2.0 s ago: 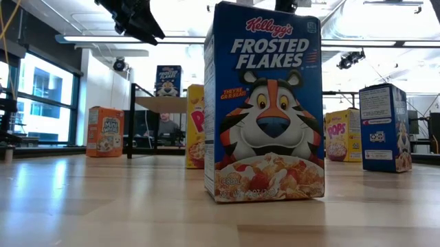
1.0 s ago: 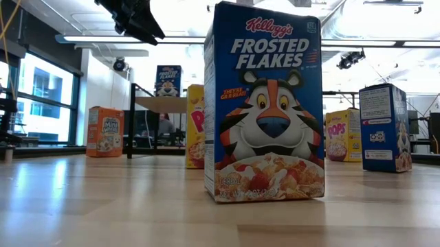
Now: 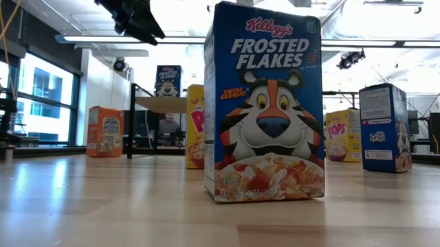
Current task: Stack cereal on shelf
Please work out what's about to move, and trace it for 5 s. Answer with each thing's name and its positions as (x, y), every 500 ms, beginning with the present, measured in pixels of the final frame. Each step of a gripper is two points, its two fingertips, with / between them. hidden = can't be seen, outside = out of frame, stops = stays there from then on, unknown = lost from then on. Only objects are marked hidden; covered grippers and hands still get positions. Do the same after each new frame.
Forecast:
robot's right gripper: outside outside (333, 7)/(322, 18) (345, 28)/(334, 37) (341, 27)/(327, 37) (367, 37)/(346, 50) (385, 54)/(357, 62) (389, 77)/(361, 81) (391, 77)/(361, 80) (390, 77)/(360, 80) (387, 77)/(359, 81)

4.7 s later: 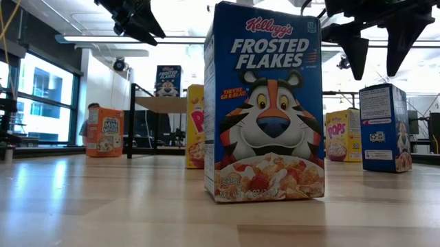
robot's right gripper: (387, 77)/(358, 80) (388, 77)/(359, 81) (398, 93)/(368, 94) (401, 91)/(371, 94) (401, 91)/(371, 94) (403, 91)/(372, 94) (404, 86)/(375, 92) (404, 84)/(370, 92) (403, 100)/(365, 103) (393, 101)/(368, 103) (394, 100)/(374, 102)

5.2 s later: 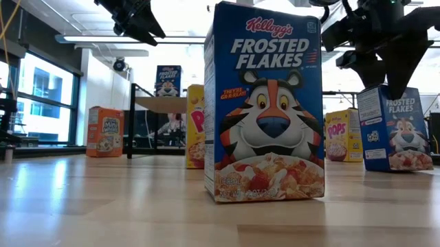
blue Frosted Flakes cereal box: (394, 128) (395, 128) (368, 109) (339, 87) (314, 72) hidden hidden hidden hidden hidden hidden
robot's left gripper: (158, 44)/(165, 38) (159, 43)/(164, 39) (159, 43)/(164, 38) (161, 40)/(166, 37) (162, 39)/(165, 38) (163, 33)/(169, 30) (189, 32)/(192, 19) (218, 44)/(220, 33) (227, 49)/(230, 38) (229, 45)/(231, 33) (230, 43)/(232, 32)
robot's right gripper: (393, 100)/(375, 102) (391, 100)/(378, 102) (373, 86)/(365, 92) (337, 53)/(332, 63) (313, 41)/(311, 50) (289, 25)/(289, 34) (279, 16)/(280, 25) (267, 32)/(267, 39) (247, 30)/(247, 37) (237, 20)/(237, 28) (236, 19)/(237, 27)

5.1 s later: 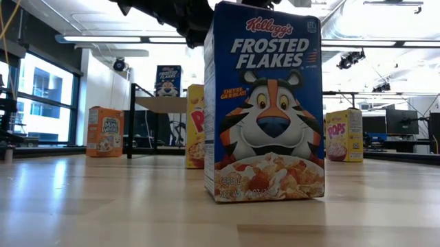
blue Frosted Flakes cereal box: hidden hidden hidden hidden hidden (189, 52) (181, 59) (169, 67) (164, 73) (163, 77) (163, 76)
robot's left gripper: (230, 42)/(231, 33) (231, 40)/(231, 31) (231, 39)/(231, 30) (231, 39)/(231, 30) (223, 46)/(223, 38) (194, 41)/(195, 34) (174, 52)/(175, 48) (161, 63)/(162, 59) (160, 66)/(159, 61) stops
robot's right gripper: (236, 19)/(237, 27) (236, 19)/(237, 27) (236, 18)/(237, 27) (237, 18)/(237, 28) (242, 7)/(242, 19) outside outside (289, 0)/(289, 15) (292, 15)/(291, 30) (309, 34)/(304, 49) (317, 39)/(309, 53)

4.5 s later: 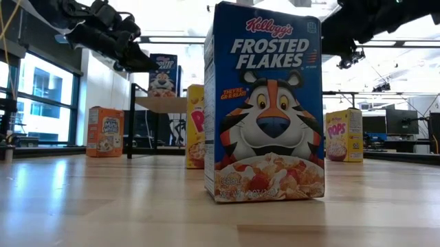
robot's right gripper: (309, 34)/(304, 49) (317, 39)/(309, 53) (319, 45)/(312, 59) (328, 61)/(321, 73) (338, 61)/(330, 72) (339, 71)/(331, 82) (335, 64)/(332, 73) (340, 62)/(336, 71) stops

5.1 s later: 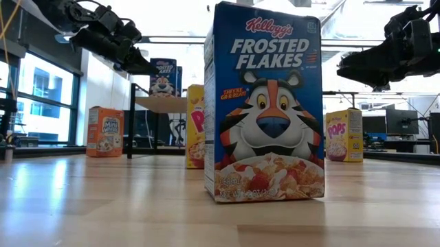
robot's left gripper: (159, 74)/(159, 72) (159, 74)/(159, 72) (161, 73)/(161, 70) (162, 74)/(162, 72) (162, 79)/(163, 75) (157, 74)/(159, 69) (142, 59)/(147, 56) (115, 67)/(125, 63) (94, 81)/(106, 79) (94, 97)/(108, 97) (94, 108)/(106, 109)

